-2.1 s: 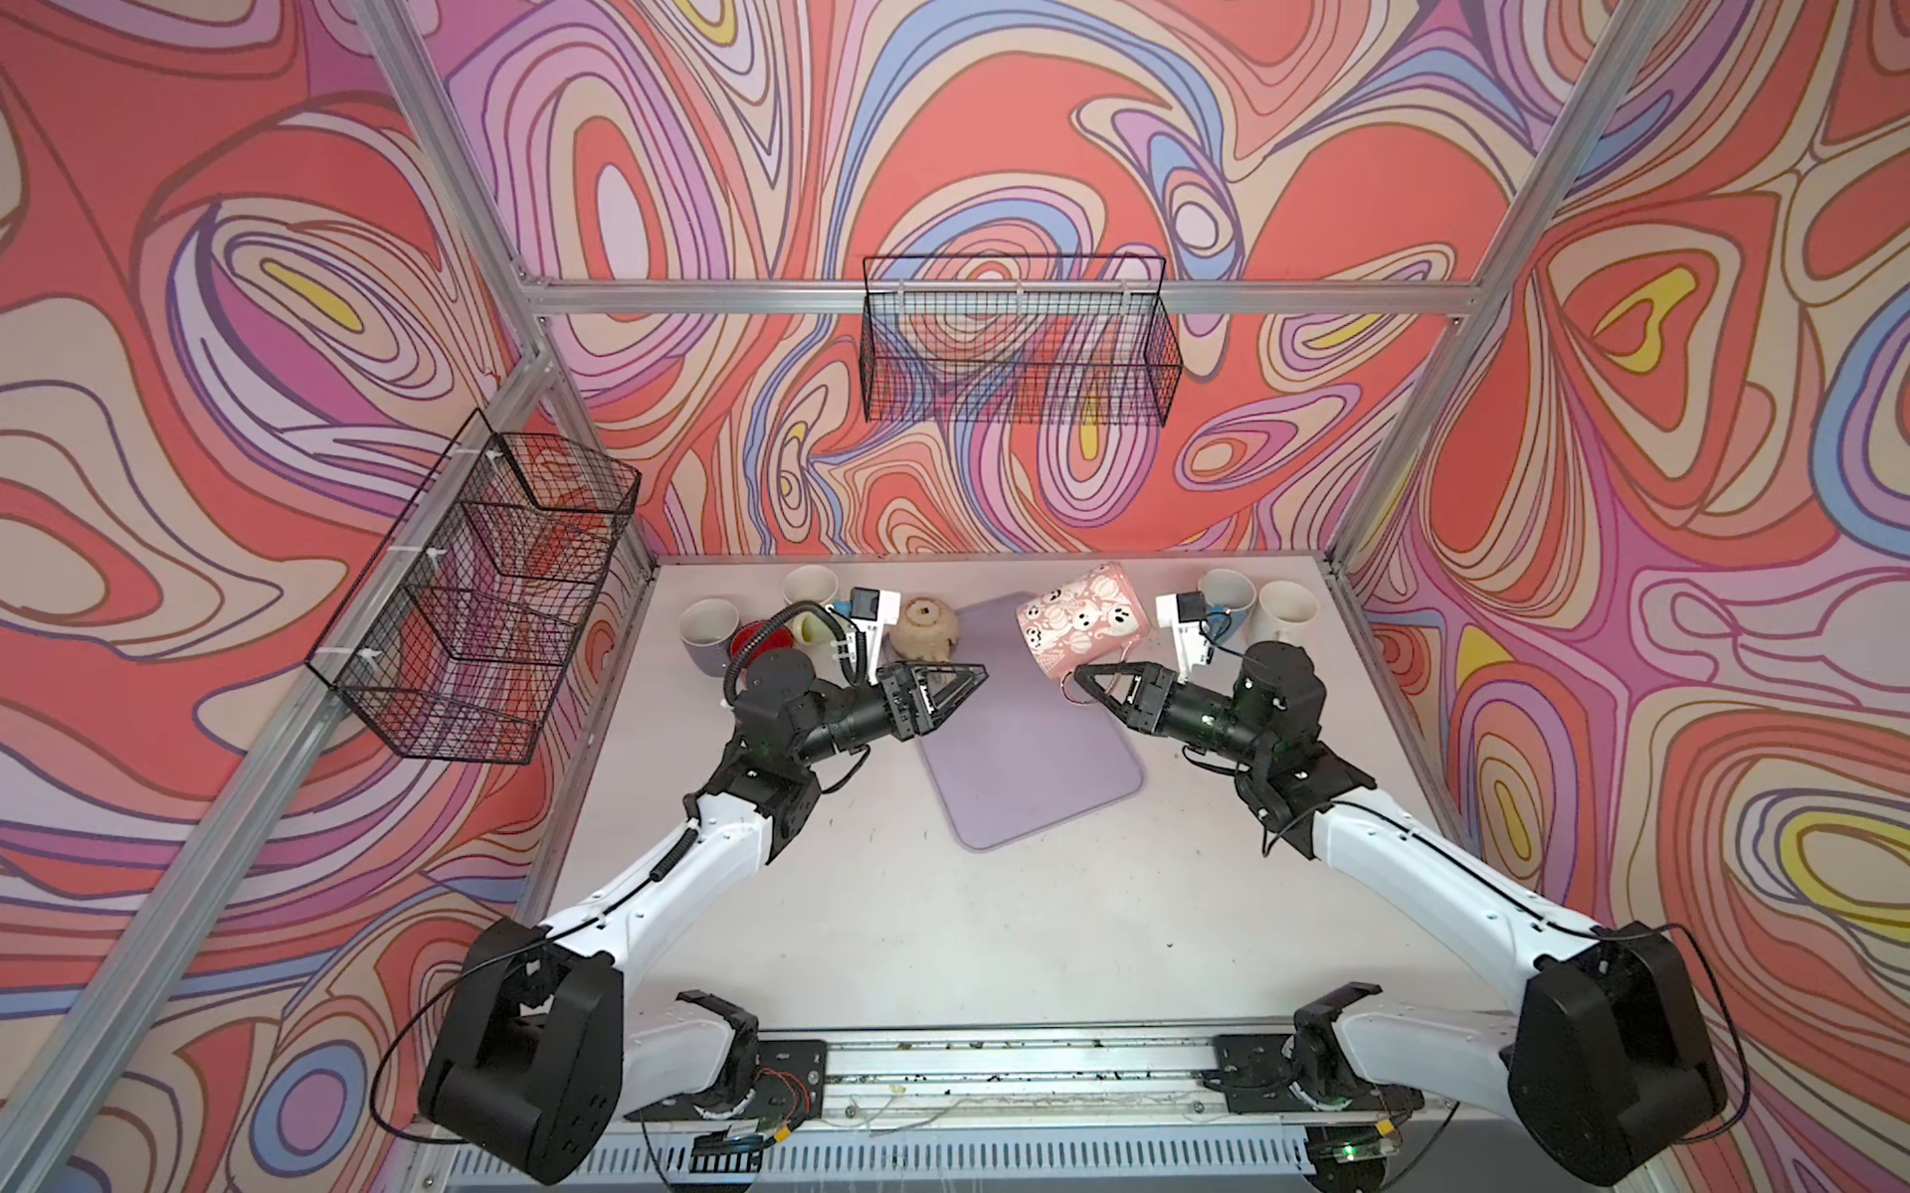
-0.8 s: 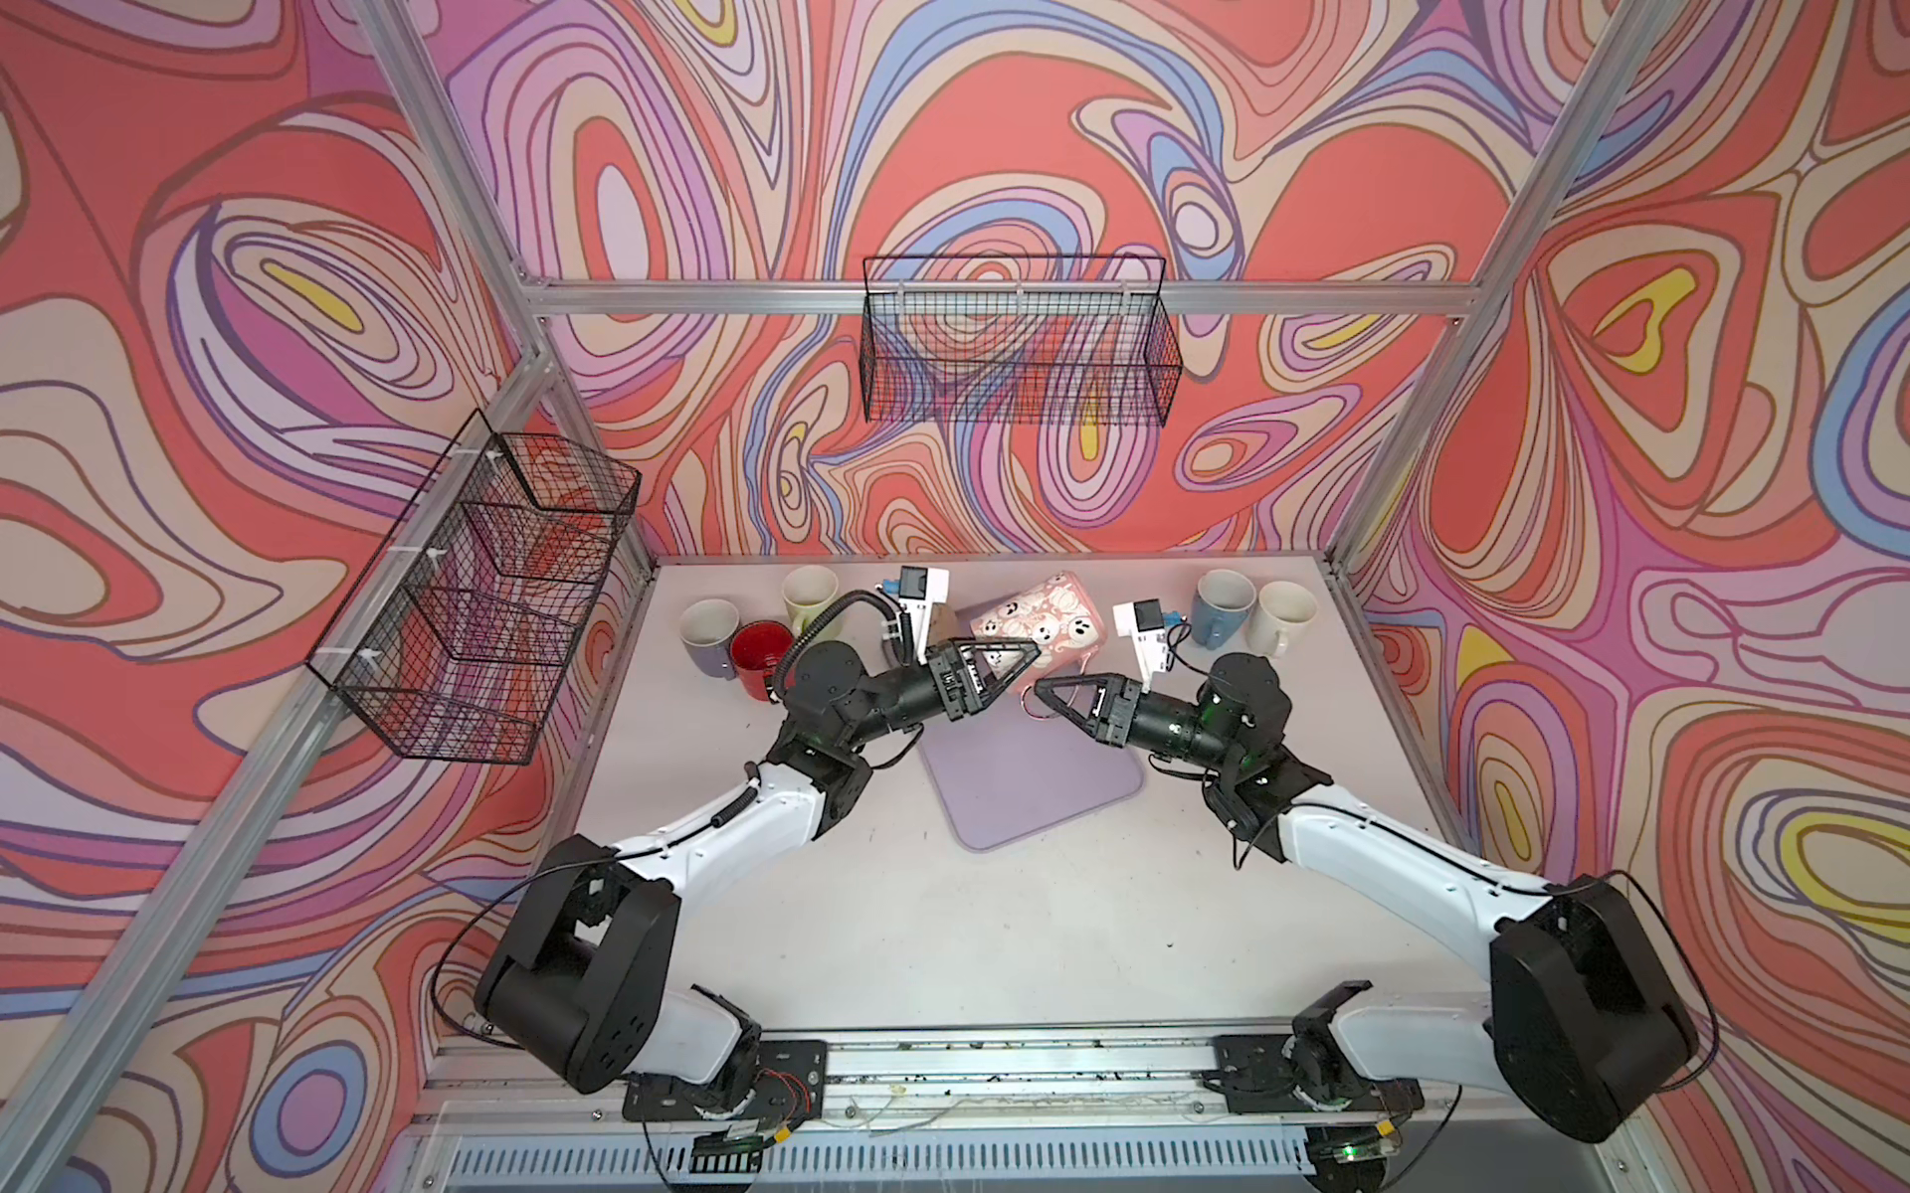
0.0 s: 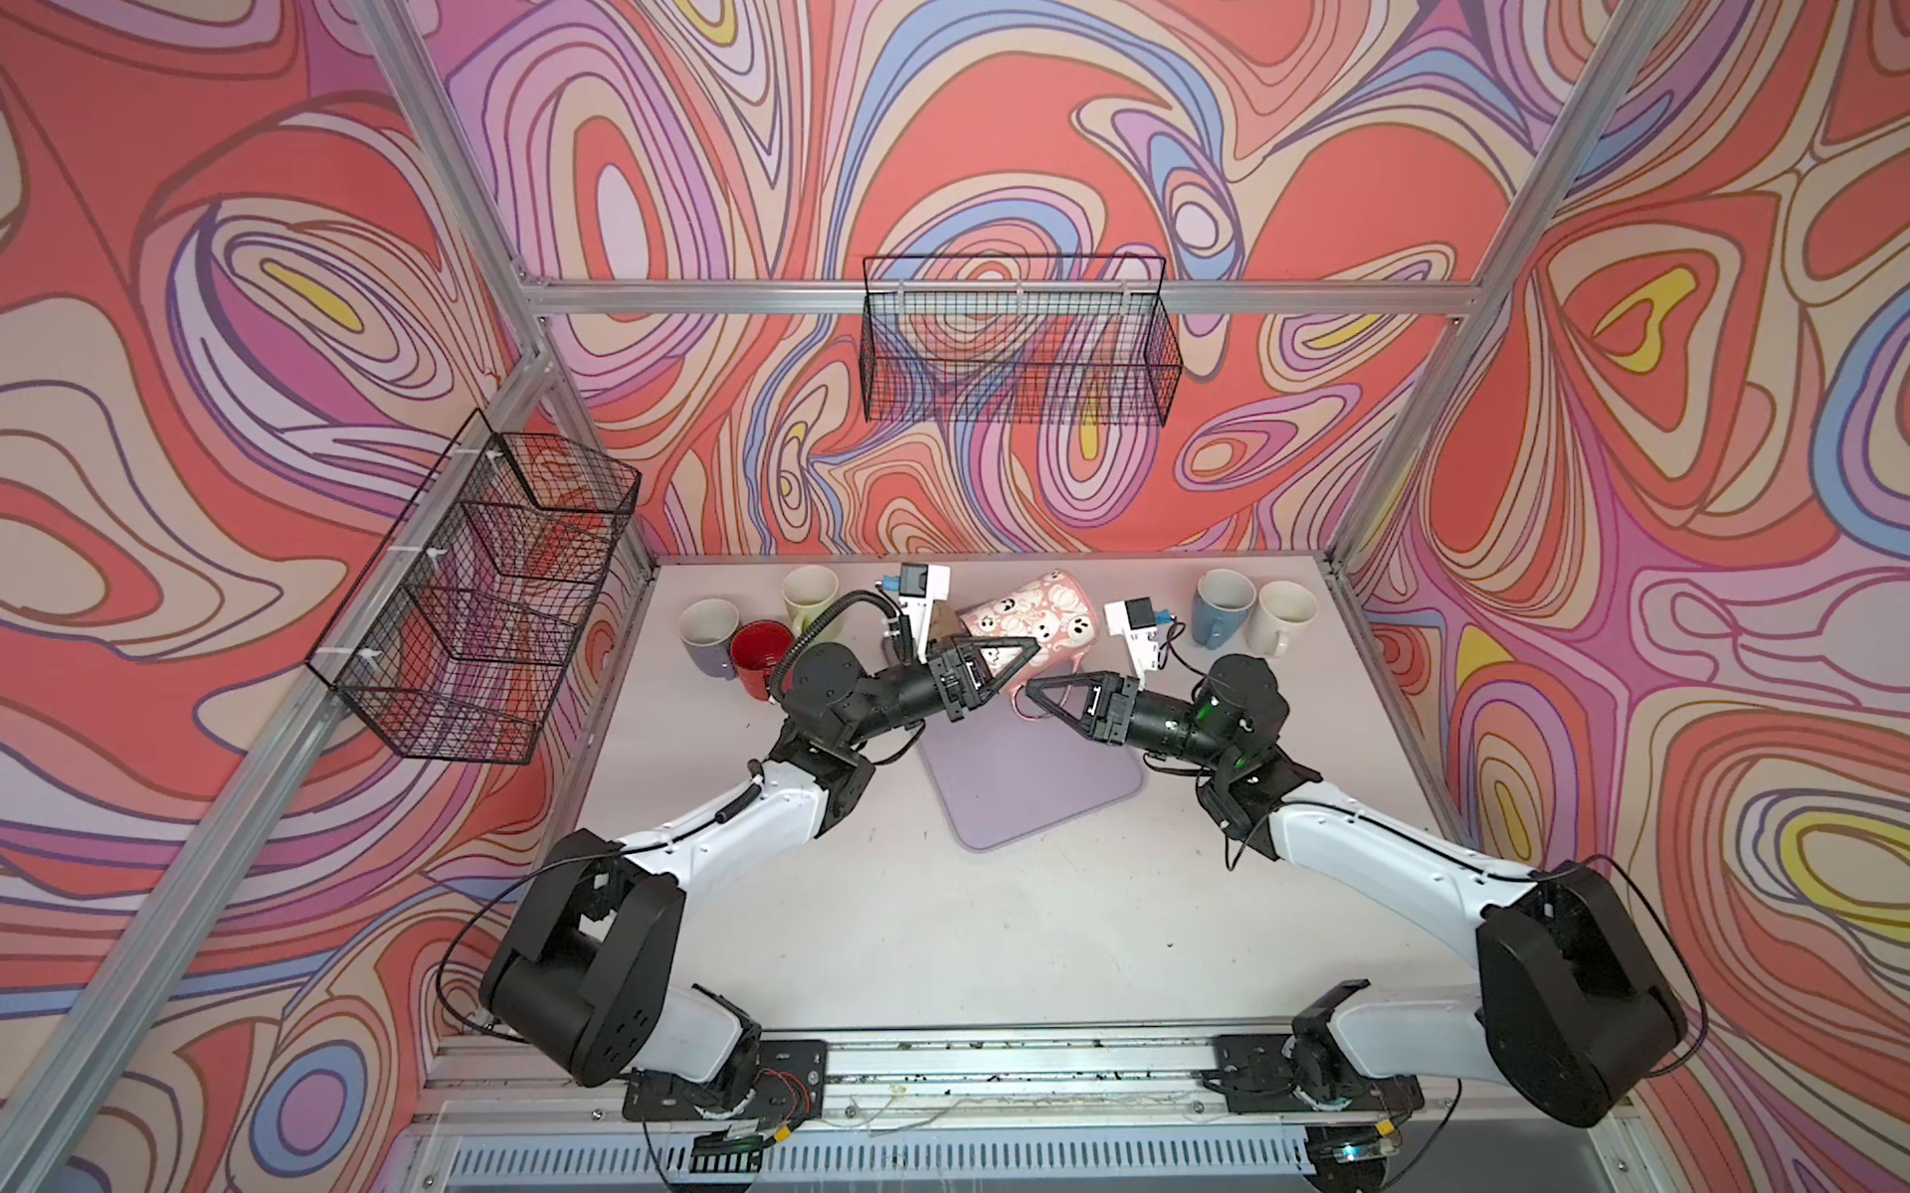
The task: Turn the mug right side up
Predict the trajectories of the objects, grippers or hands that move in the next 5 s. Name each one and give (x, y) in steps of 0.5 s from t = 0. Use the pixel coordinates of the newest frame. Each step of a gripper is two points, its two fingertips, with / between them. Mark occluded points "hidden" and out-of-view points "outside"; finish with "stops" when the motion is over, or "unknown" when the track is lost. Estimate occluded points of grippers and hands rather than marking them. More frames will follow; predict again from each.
pink patterned mug: (1030, 632) (1020, 635) (992, 637) (960, 639) (928, 641) (868, 629) (831, 629) (827, 630) (830, 634) stops
robot's left gripper: (1034, 645)/(1035, 646) (1029, 642)/(1031, 642) (1005, 642)/(1007, 642) (977, 640)/(979, 640) (936, 648)/(940, 648) (880, 630)/(887, 630) (856, 639)/(862, 640) (856, 637)/(863, 639) (858, 640)/(864, 642) (862, 651)/(868, 653) (868, 660)/(873, 662)
robot's right gripper: (1028, 686)/(1028, 687) (1025, 683)/(1028, 684) (1027, 678)/(1031, 677) (1028, 676)/(1034, 674) (1027, 685)/(1037, 683) (1044, 700)/(1057, 700) (1051, 720)/(1066, 723) stops

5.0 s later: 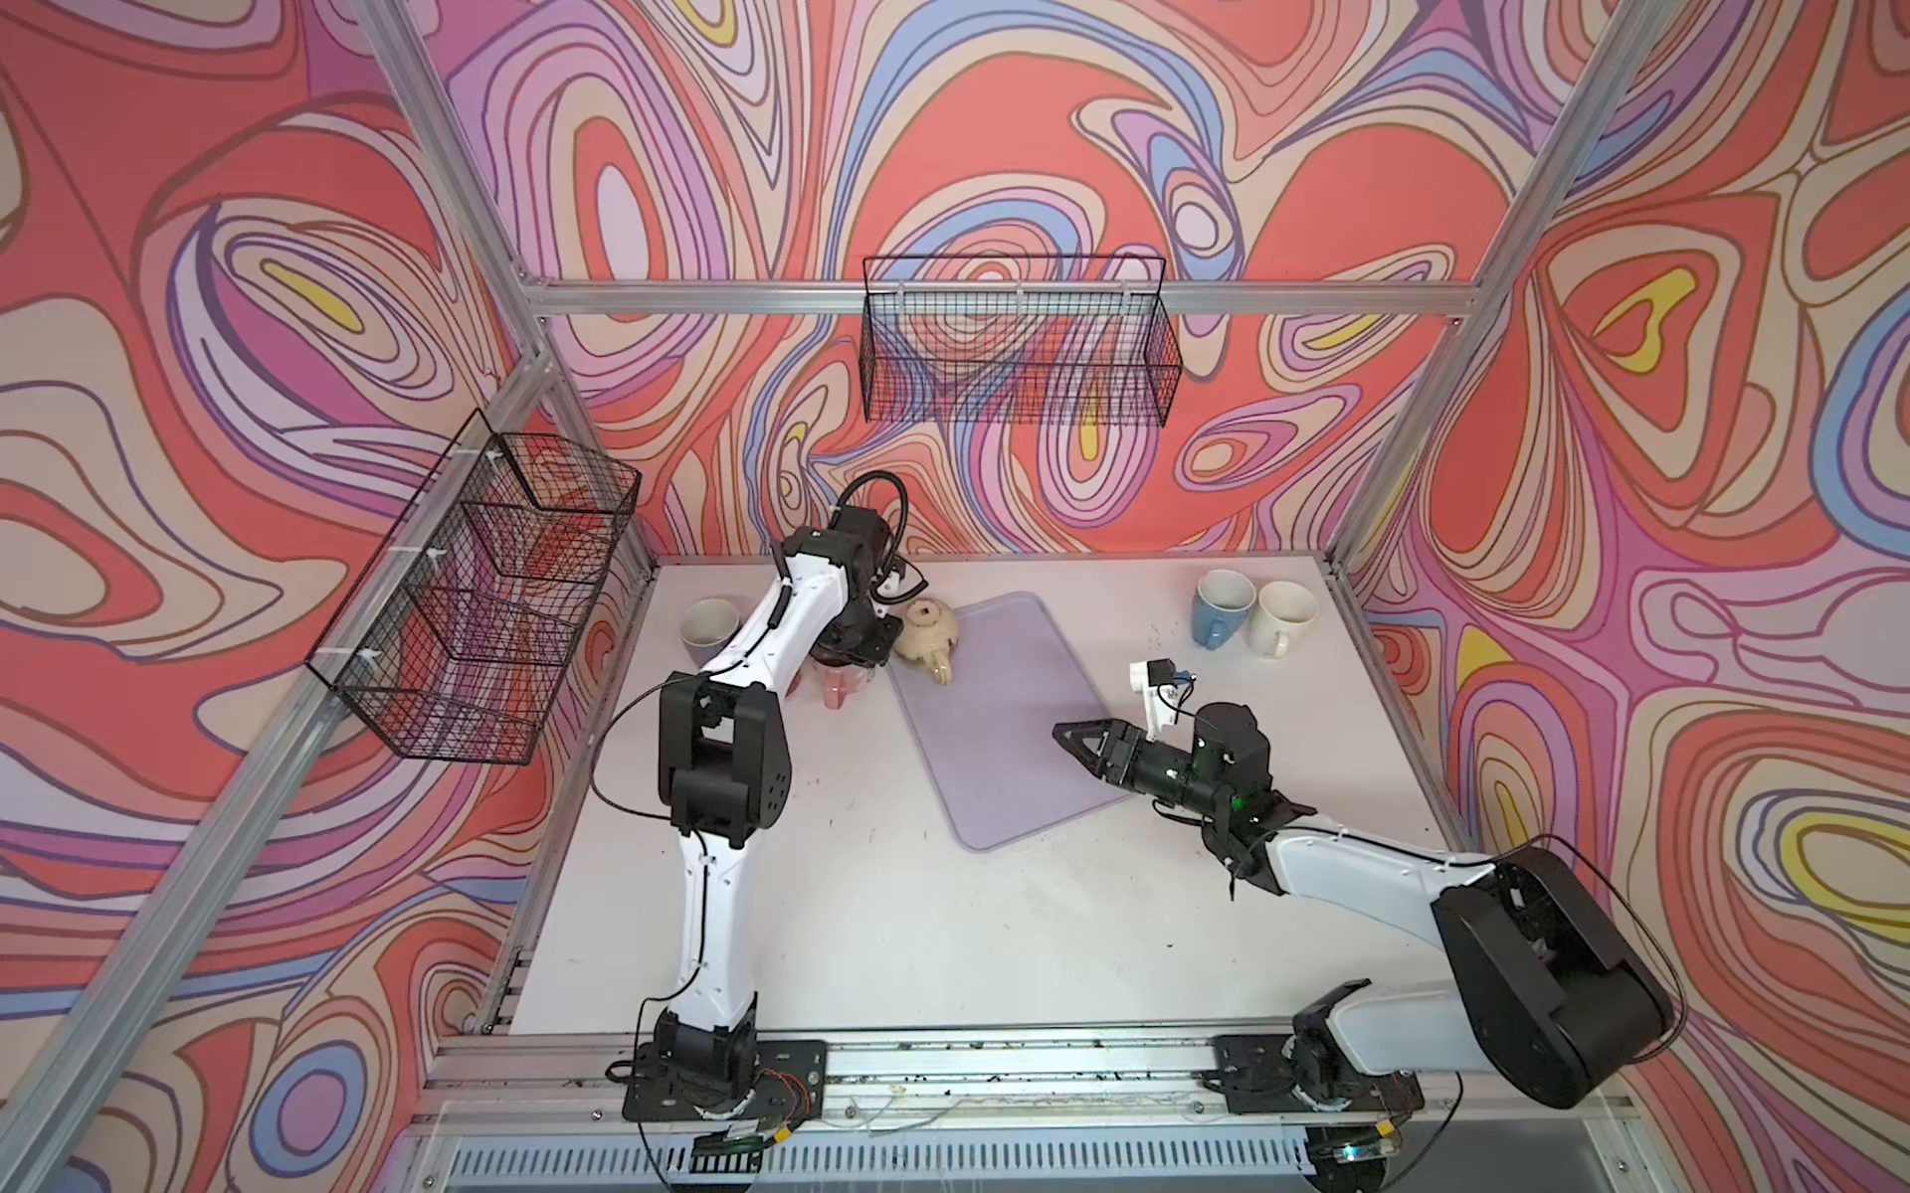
robot's left gripper: (868, 660)/(873, 662) (866, 658)/(871, 659) (868, 653)/(873, 655) (868, 653)/(874, 654) (863, 637)/(877, 641) (860, 634)/(875, 639) (854, 634)/(868, 639) (844, 635)/(863, 641) (840, 602)/(867, 610) (868, 652)/(909, 649) (899, 673)/(936, 659)

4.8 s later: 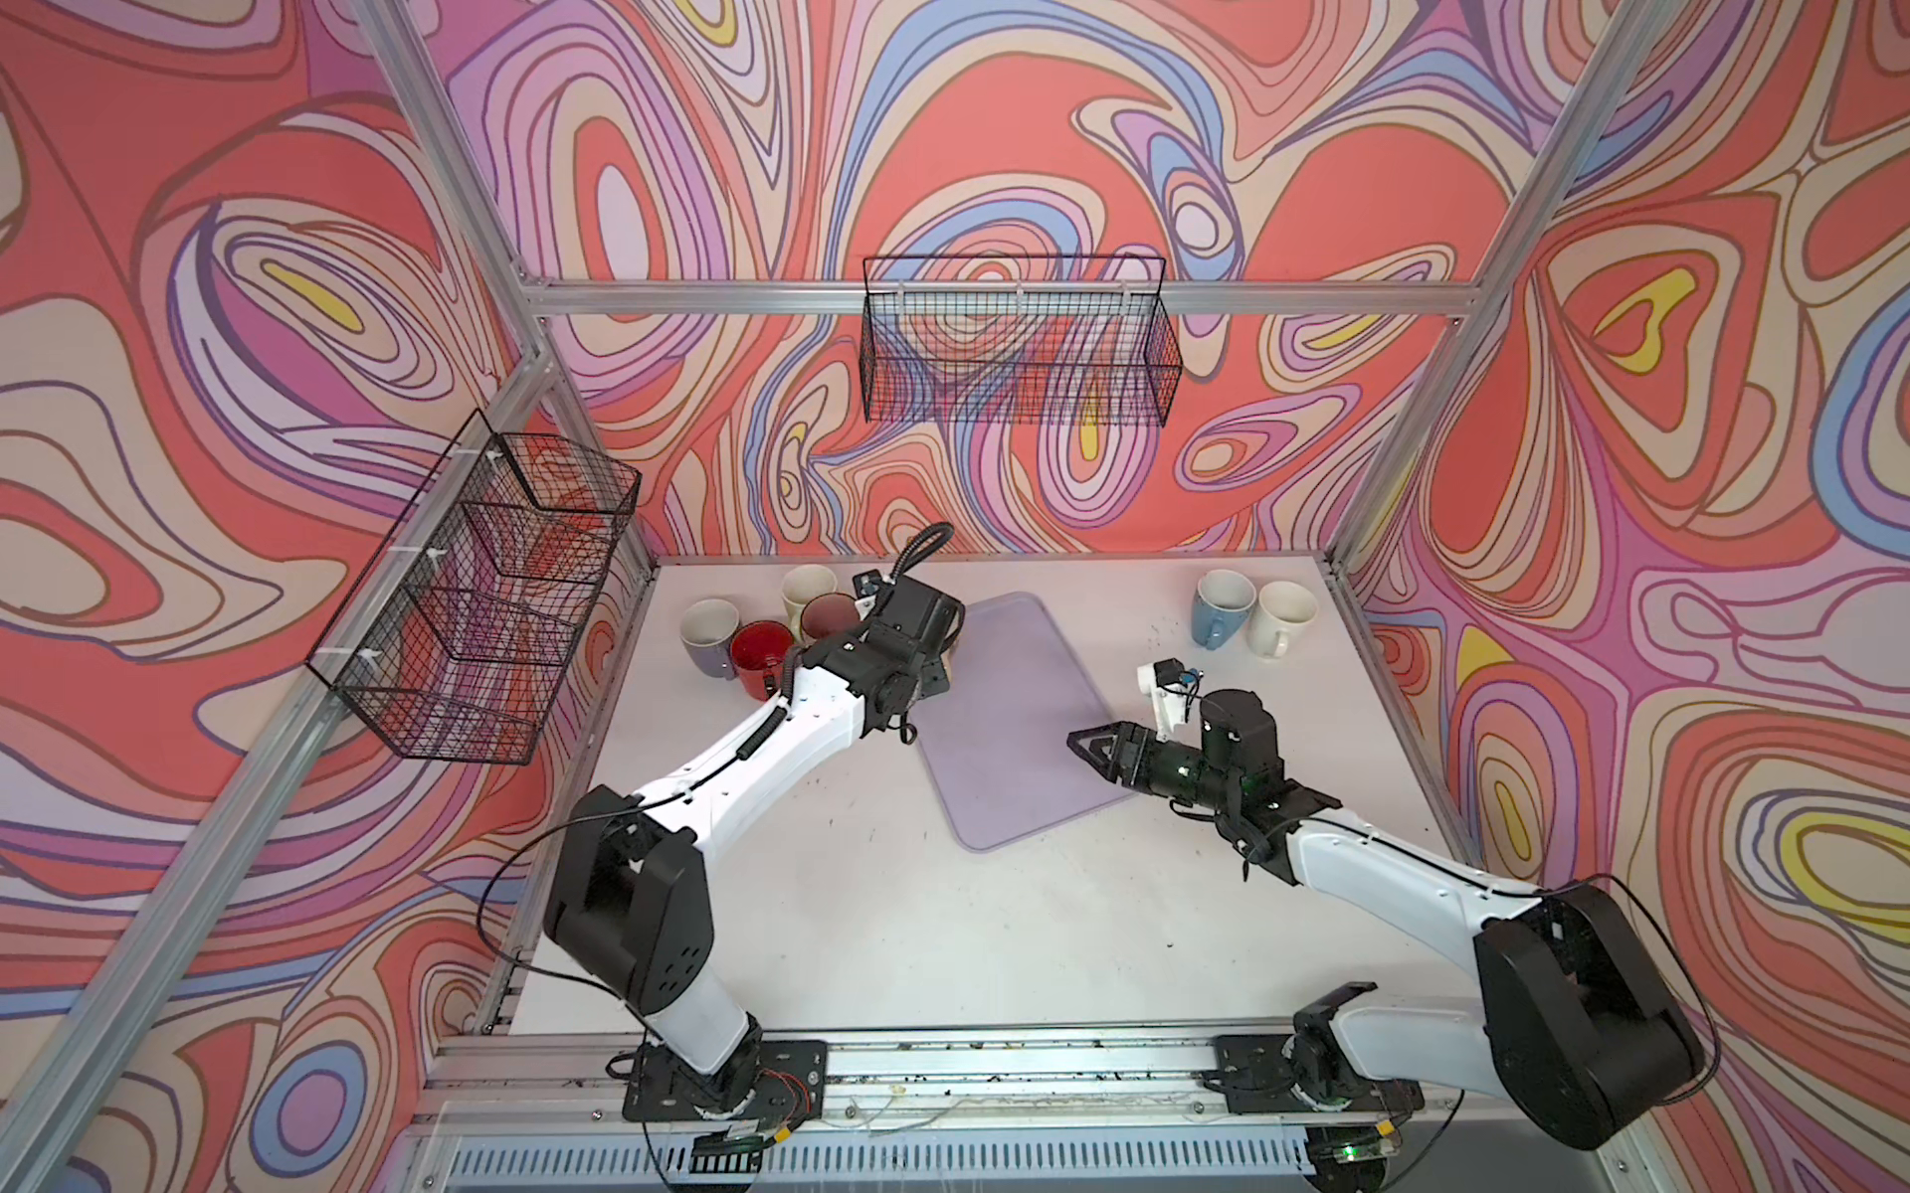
round beige mug: hidden hidden hidden hidden hidden hidden hidden hidden (952, 641) (966, 651) (982, 665)
robot's left gripper: (883, 673)/(921, 661) (918, 669)/(953, 655) (936, 672)/(968, 660) (929, 673)/(960, 662) (933, 676)/(959, 668) (935, 674)/(954, 669) (936, 675)/(947, 672) (936, 678)/(947, 676) (950, 686)/(961, 684) (968, 699)/(978, 697) (976, 709)/(987, 707)

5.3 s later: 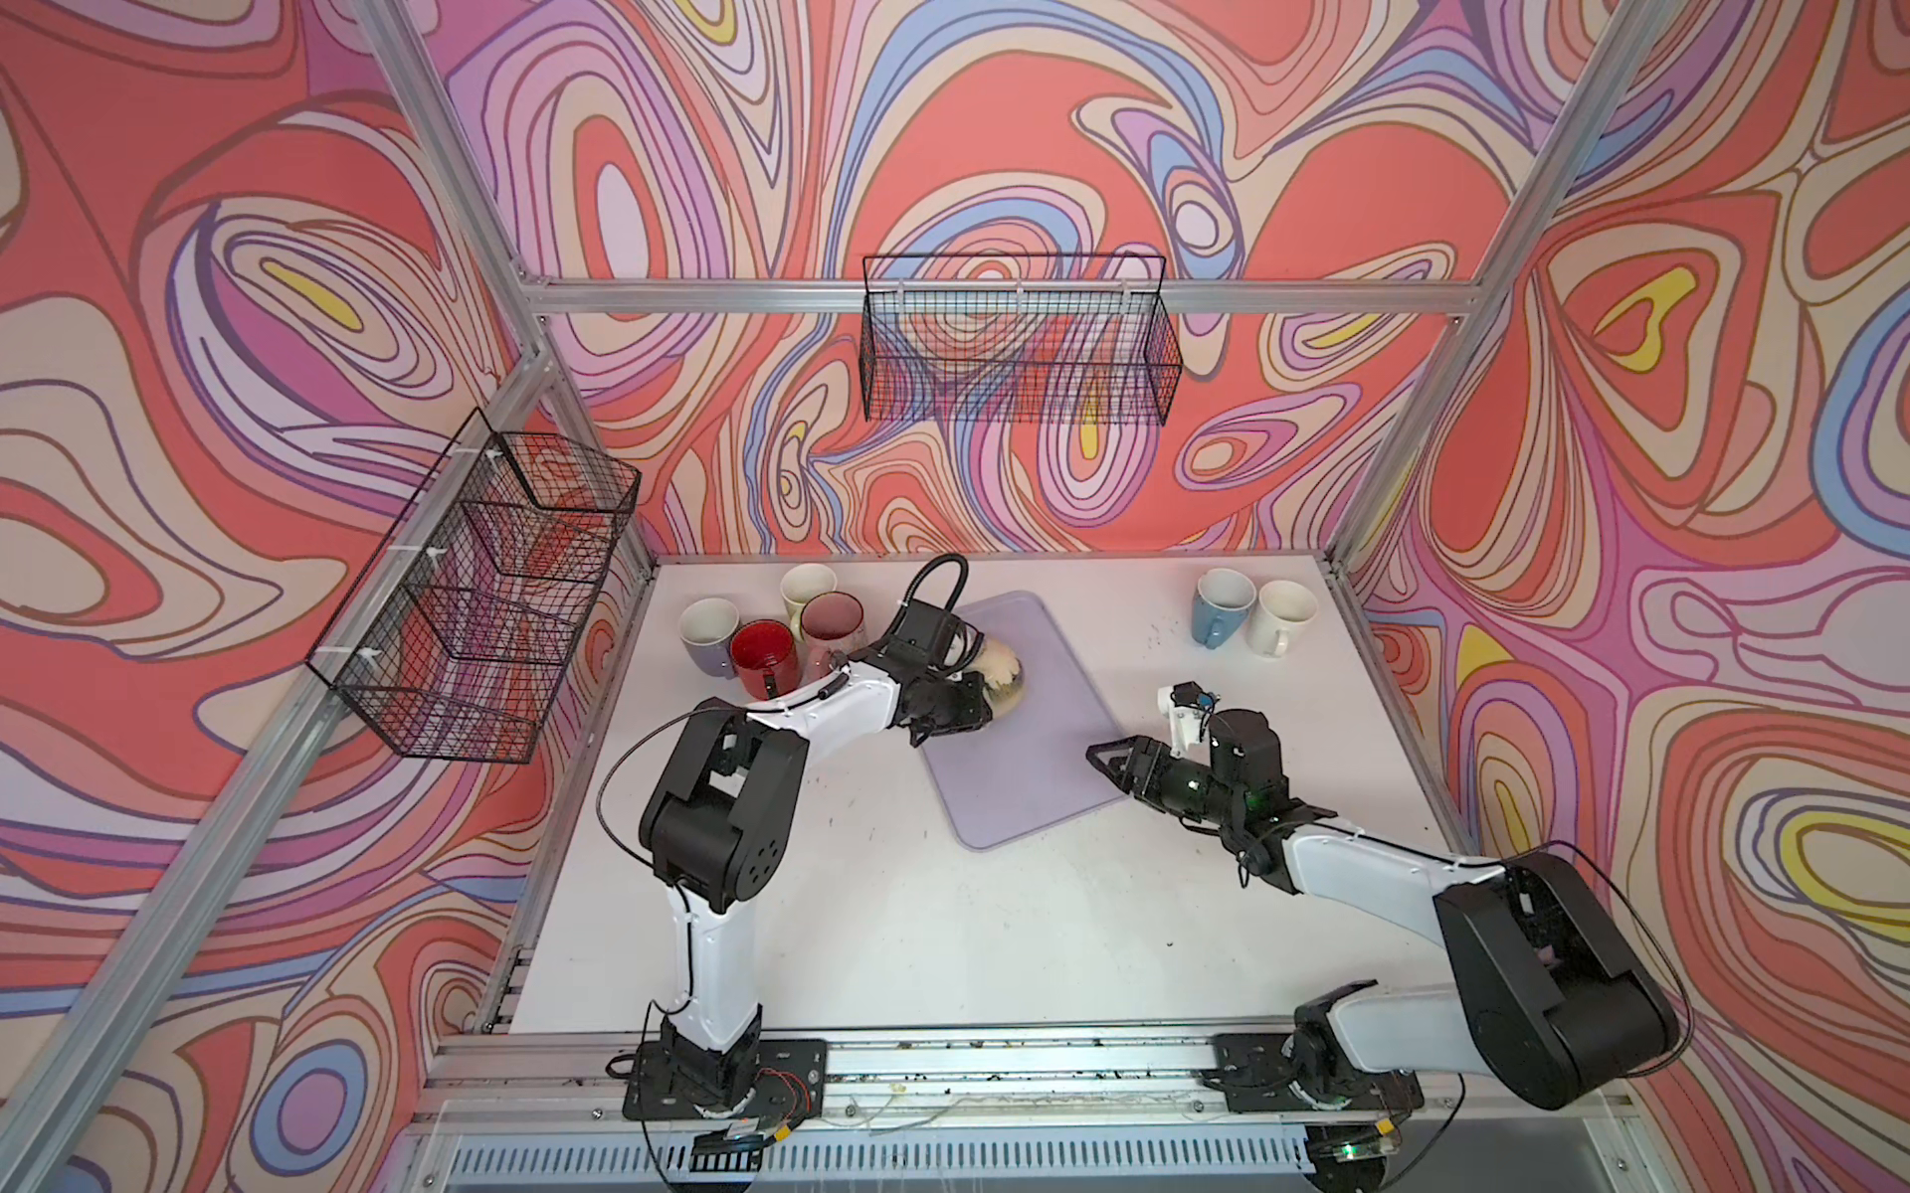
round beige mug: (991, 674) (1000, 677) (1005, 669) (1010, 663) (1019, 669) (1024, 682) (1028, 677) (1032, 677) (1040, 676) (1052, 674) (1058, 679)
robot's left gripper: (981, 716)/(991, 715) (989, 721)/(999, 719) (997, 707)/(1006, 705) (1002, 713)/(1011, 710) (1010, 724)/(1018, 722) (1013, 733)/(1022, 731) (1017, 733)/(1025, 731) (1030, 738)/(1038, 737) (1038, 735)/(1046, 733) stops
robot's right gripper: (1089, 752)/(1108, 763) (1089, 759)/(1107, 771) (1086, 754)/(1100, 764) (1081, 740)/(1092, 745) (1077, 704)/(1078, 708) (1067, 700)/(1065, 703) (1067, 708)/(1065, 711) (1054, 699)/(1048, 699) stops

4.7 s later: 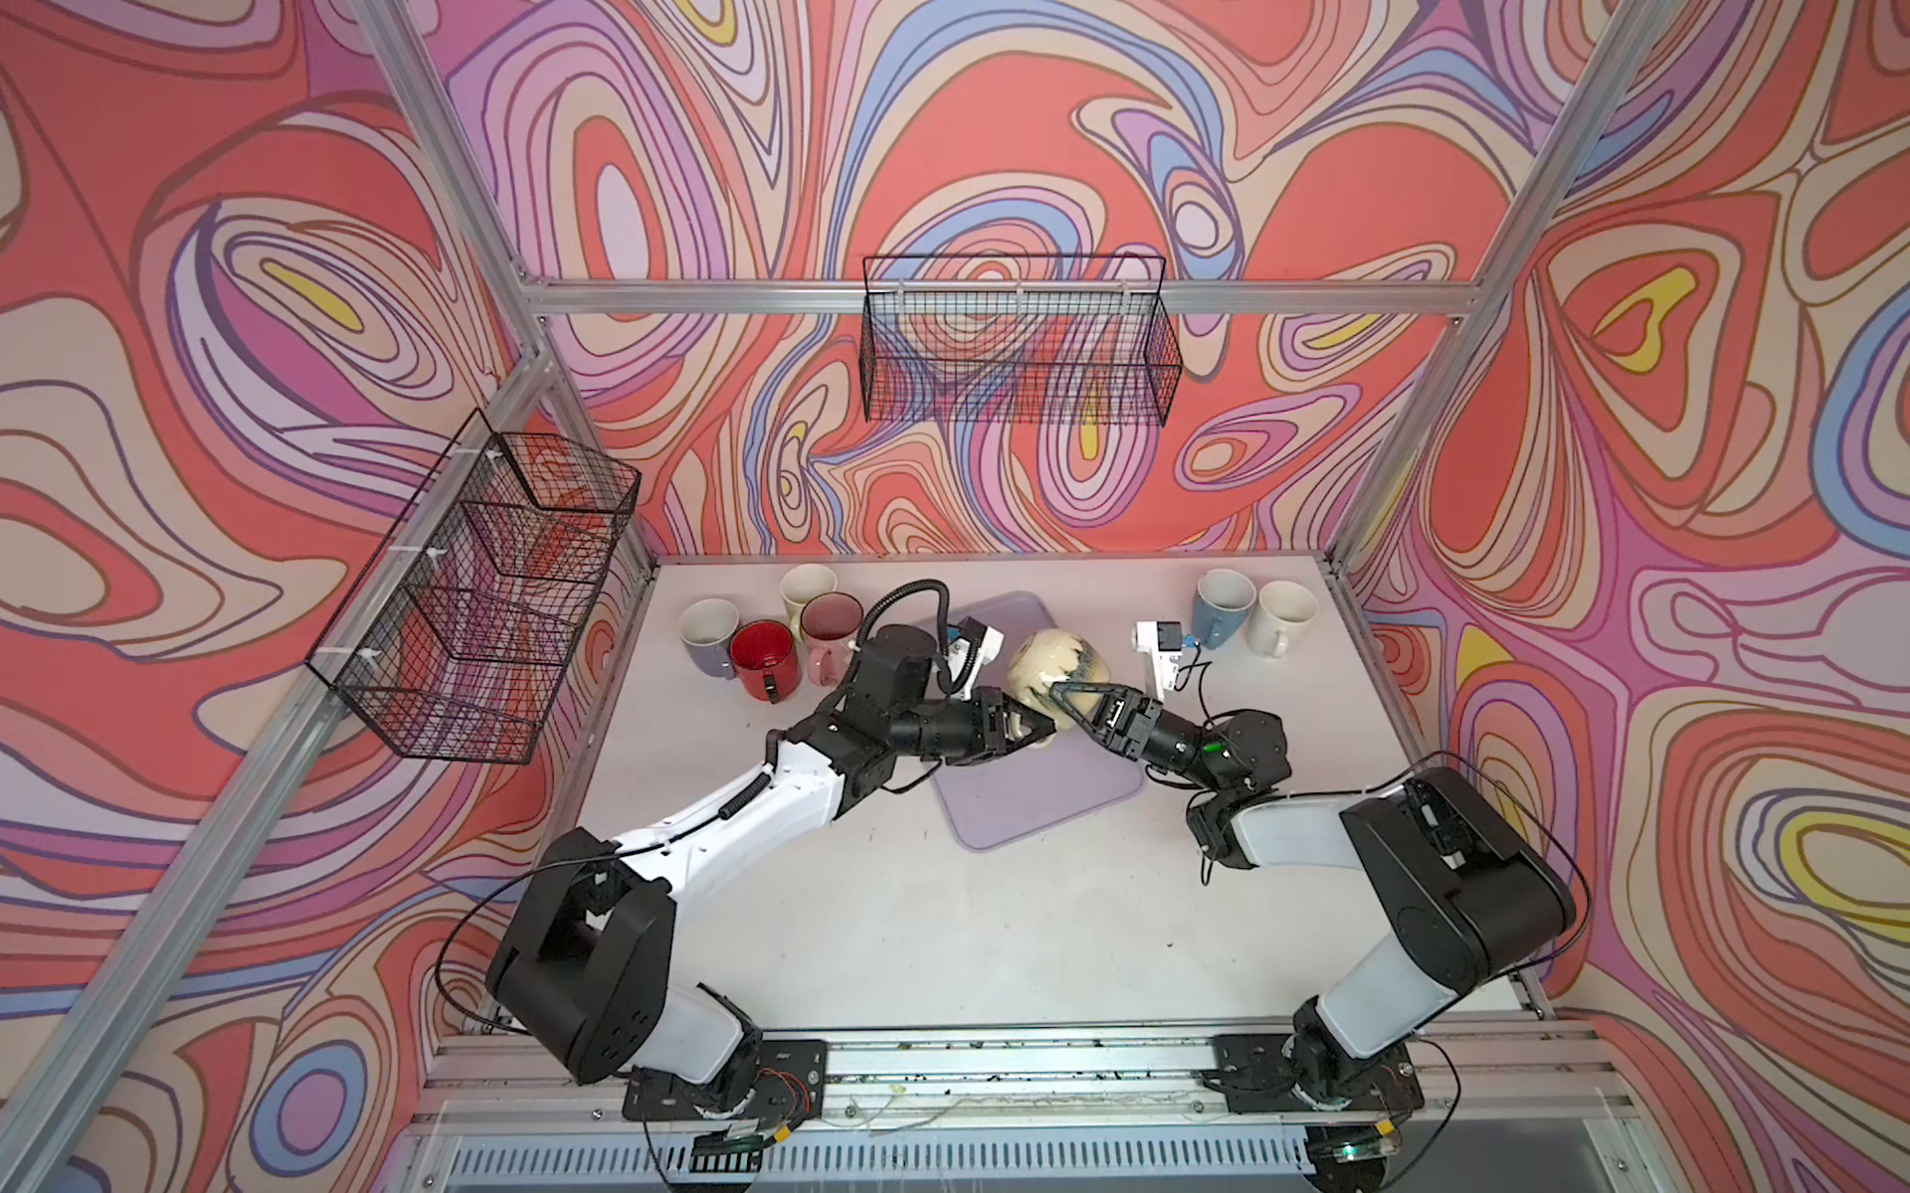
round beige mug: (1056, 674) (1059, 683) (1046, 719) (1039, 739) (1050, 728) (1084, 712) (1126, 694) (1139, 675) (1143, 652) (1147, 641) (1147, 632)
robot's left gripper: (1045, 731)/(1052, 729) (1037, 736)/(1053, 731) (1004, 731)/(1025, 725) (958, 707)/(986, 702) (909, 691)/(944, 692) (890, 676)/(928, 684) (890, 702)/(925, 712) (920, 713)/(953, 726) stops
robot's right gripper: (1050, 689)/(1048, 688) (1046, 693)/(1046, 693) (1035, 709)/(1034, 709) (1027, 730)/(1027, 731) (1029, 730)/(1030, 731) (1055, 714)/(1058, 715) (1096, 682)/(1098, 683) (1104, 660)/(1107, 661) (1112, 640)/(1114, 641) (1120, 626)/(1122, 627) (1117, 616)/(1119, 617)

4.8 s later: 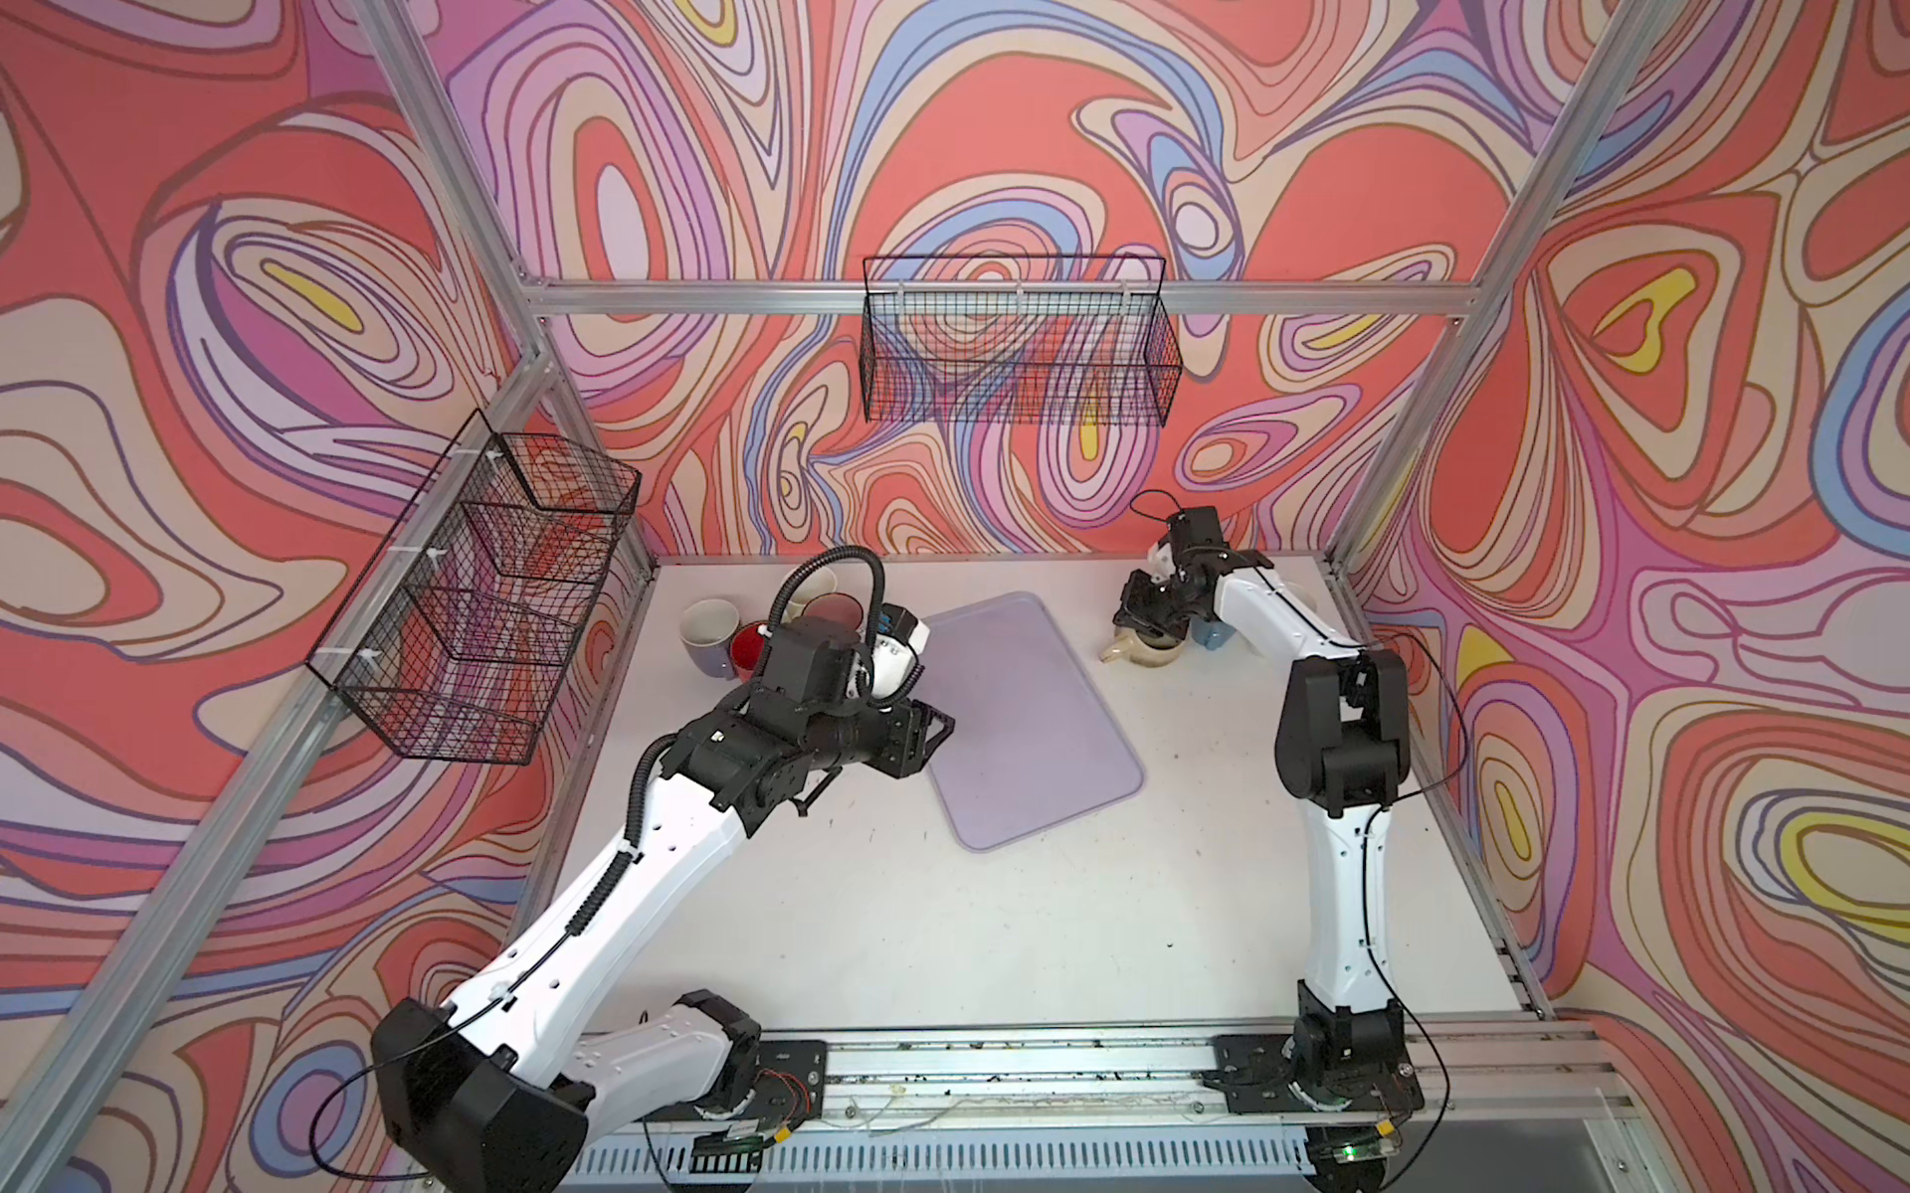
robot's left gripper: (921, 713)/(953, 726) (921, 713)/(953, 726) (921, 713)/(953, 726) (922, 714)/(954, 727) (921, 713)/(953, 726) (918, 711)/(950, 724) (909, 712)/(942, 724) (873, 700)/(912, 712) (787, 684)/(854, 689) (711, 779)/(781, 762) (686, 785)/(756, 766)
robot's right gripper: (1118, 619)/(1120, 620) (1116, 614)/(1120, 617) (1111, 604)/(1120, 609) (1109, 596)/(1121, 603) (1116, 598)/(1129, 605) (1132, 573)/(1146, 580) (1178, 582)/(1195, 587) (1217, 625)/(1262, 633) (1248, 682)/(1323, 702) (1270, 746)/(1344, 774) (1260, 743)/(1331, 773)

